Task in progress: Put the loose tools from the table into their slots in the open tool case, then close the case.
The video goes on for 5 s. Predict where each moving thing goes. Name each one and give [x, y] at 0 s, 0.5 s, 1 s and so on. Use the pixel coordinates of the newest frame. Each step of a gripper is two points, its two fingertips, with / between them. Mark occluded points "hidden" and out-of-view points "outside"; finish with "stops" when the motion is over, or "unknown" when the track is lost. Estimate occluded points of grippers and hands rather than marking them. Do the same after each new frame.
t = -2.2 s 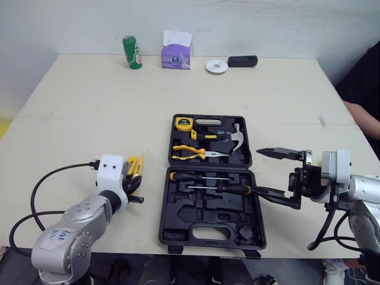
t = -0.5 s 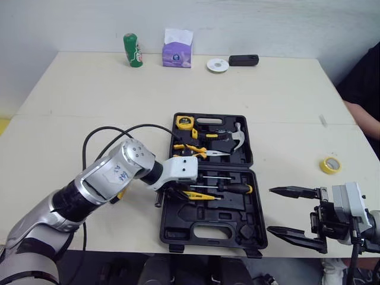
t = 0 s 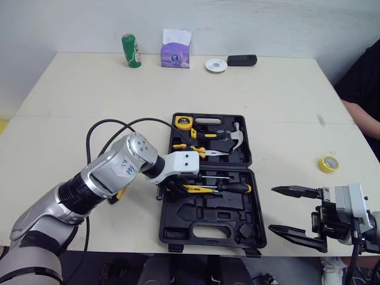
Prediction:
left gripper: [188, 188]/[186, 194] [192, 192]/[191, 198] [191, 192]/[190, 198] [189, 189]/[188, 195] [194, 189]/[193, 200] [199, 188]/[199, 204] [200, 191]/[200, 195] [192, 182]/[191, 187] [191, 189]/[190, 193] [192, 190]/[192, 194] [195, 186]/[194, 189]
right gripper: [271, 189]/[268, 227] [268, 190]/[265, 228] [267, 188]/[264, 226] [264, 188]/[261, 226] [262, 187]/[259, 225] [261, 187]/[257, 224] [262, 185]/[258, 221] [269, 181]/[263, 216] [271, 182]/[265, 216] [273, 180]/[266, 215] [289, 173]/[277, 205]

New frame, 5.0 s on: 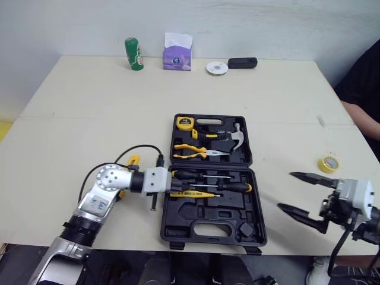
yellow utility knife: [121, 181] [121, 181] [121, 181] [121, 181] [121, 181] [121, 181] [122, 181] [124, 180] [134, 173] [156, 156] [197, 186]
left gripper: [195, 186]/[194, 189] [102, 145]/[121, 167] [17, 191]/[34, 196] [33, 189]/[52, 197] [75, 175]/[97, 191] [96, 180]/[119, 190] [112, 183]/[135, 188] [118, 184]/[137, 187] [128, 174]/[138, 181] [151, 153]/[157, 167] [190, 179]/[189, 198]
right gripper: [289, 173]/[277, 205] [379, 187]/[347, 199] outside outside [310, 158]/[292, 185] [279, 158]/[269, 190] [260, 160]/[255, 196] [259, 166]/[255, 202] [260, 171]/[257, 207] [265, 172]/[260, 207] [277, 180]/[268, 217]

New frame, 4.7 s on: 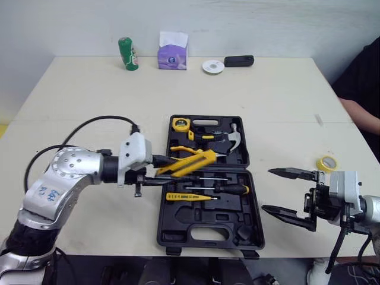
yellow utility knife: [184, 166] [205, 199] [212, 212] [210, 212] [210, 215] stops
left gripper: [178, 161]/[178, 179] [197, 191]/[197, 210] [204, 204]/[205, 221] [202, 205]/[202, 221] [206, 201]/[204, 223] [213, 197]/[209, 225] [213, 206]/[211, 225] [213, 215]/[213, 225] [213, 218]/[214, 223] [214, 213]/[213, 218] [214, 210]/[212, 214]
right gripper: [268, 170]/[262, 207] [283, 186]/[273, 224] [291, 195]/[279, 233] [289, 194]/[278, 233] [286, 190]/[276, 228] [284, 187]/[274, 224] [284, 192]/[275, 229] [284, 197]/[275, 234] [285, 200]/[275, 237] stops

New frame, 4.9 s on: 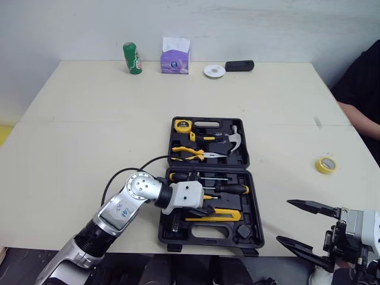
yellow tape roll: [328, 164] [328, 164] [328, 164] [328, 164] [321, 160] [321, 160] [321, 160] [321, 160] [321, 160] [322, 160] [319, 162]
left gripper: [214, 210]/[213, 214] [211, 210]/[209, 214] [178, 197]/[181, 205] [100, 163]/[114, 180] [39, 179]/[64, 184] [97, 143]/[117, 159] [166, 124]/[180, 151] [192, 136]/[200, 168] [198, 140]/[204, 173] [200, 142]/[206, 176] [201, 145]/[206, 181]
right gripper: [287, 201]/[276, 237] [292, 195]/[279, 228] [319, 193]/[304, 220] [379, 199]/[364, 213] outside outside [344, 150]/[326, 169] [329, 154]/[320, 171] [325, 156]/[318, 173] [323, 157]/[316, 173] [317, 161]/[310, 175]

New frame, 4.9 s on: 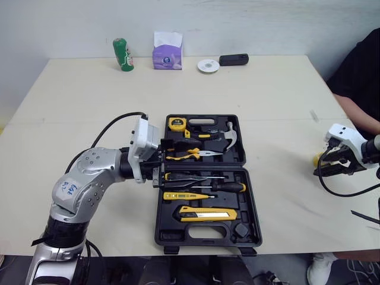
yellow tape roll: [322, 160] [303, 171] [284, 181] [264, 195] [246, 221] [244, 229] stops
left gripper: [202, 143]/[207, 179] [196, 152]/[201, 189] [190, 160]/[194, 199] [184, 169]/[188, 210] [183, 181]/[185, 223] [190, 187]/[193, 228] [192, 188]/[196, 228] [193, 185]/[196, 225] [188, 180]/[193, 218] [187, 183]/[188, 221] [178, 193]/[173, 233]
right gripper: [321, 159]/[313, 173] [303, 170]/[298, 183] [285, 181]/[283, 193] [266, 196]/[266, 207] [247, 221]/[249, 235] [245, 228]/[249, 242] [243, 226]/[247, 240] [244, 227]/[250, 244] [244, 224]/[255, 244] [236, 228]/[238, 232] [229, 232]/[230, 236]

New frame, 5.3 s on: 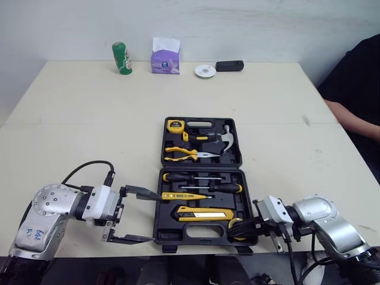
yellow voltage tester pen: [189, 195] [189, 195] [189, 195] [189, 195] [188, 197] [185, 202] stops
yellow utility knife: [203, 214] [201, 213] [203, 214] [204, 214] [203, 215] [202, 221] stops
yellow tape roll: [239, 229] [238, 229] [240, 229] [240, 229] [240, 231] [240, 237] stops
black plastic tool case: [205, 182] [205, 182] [205, 182] [205, 182] [204, 184] [202, 190] stops
left gripper: [162, 198]/[155, 239] [153, 191]/[149, 230] [155, 176]/[153, 192] [160, 167]/[160, 170] [164, 167]/[164, 171] [157, 170]/[158, 175] [143, 156]/[152, 164] [135, 144]/[149, 156] [156, 148]/[162, 156] [168, 151]/[171, 156] [169, 152]/[172, 157]
right gripper: [227, 231]/[229, 236] [231, 226]/[232, 232] [243, 191]/[243, 194] [247, 168]/[247, 171] [241, 168]/[241, 173] [240, 171]/[241, 175] [252, 163]/[250, 167] [258, 156]/[255, 159] [243, 151]/[241, 155] [233, 149]/[231, 153] [232, 151]/[231, 155]

